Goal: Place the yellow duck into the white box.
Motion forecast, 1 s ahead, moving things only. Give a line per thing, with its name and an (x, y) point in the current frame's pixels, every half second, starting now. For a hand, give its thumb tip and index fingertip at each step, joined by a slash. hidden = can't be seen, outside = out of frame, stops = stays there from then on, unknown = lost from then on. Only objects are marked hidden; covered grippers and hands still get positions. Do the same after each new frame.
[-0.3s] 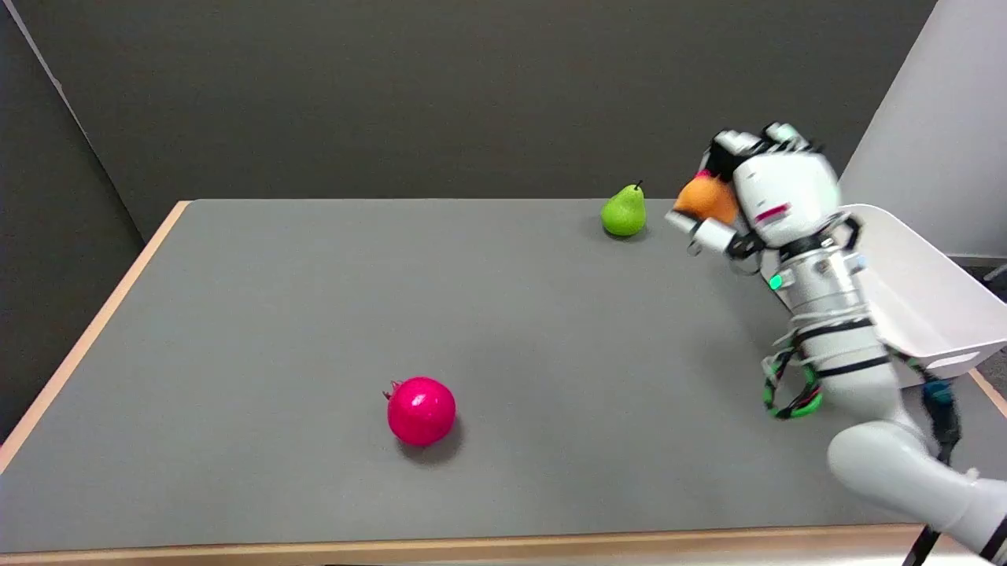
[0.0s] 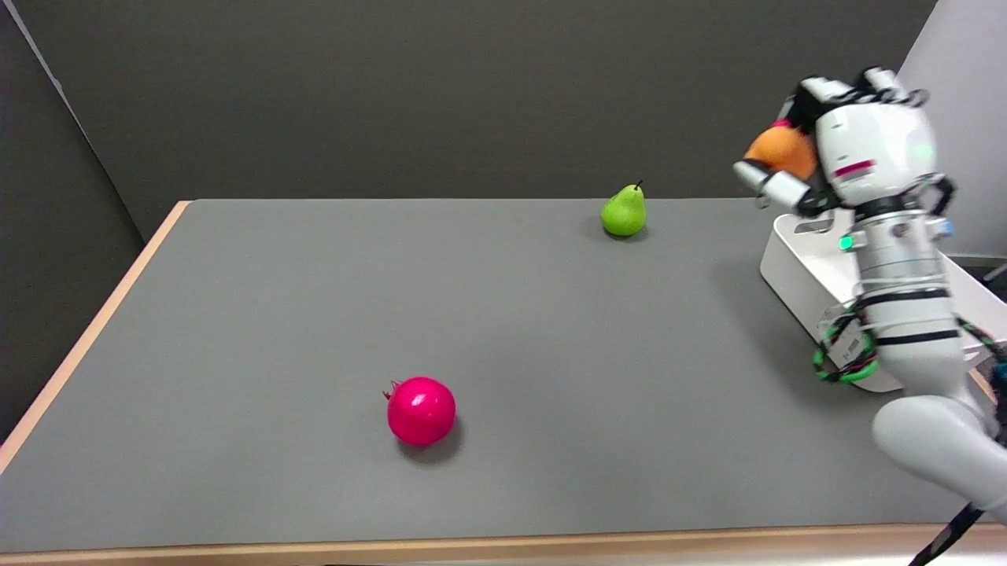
orange toy fruit: (780, 152) (895, 171) (903, 247)
white robot hand: (736, 165)/(782, 118) (848, 178)/(906, 143) (870, 250)/(920, 220)

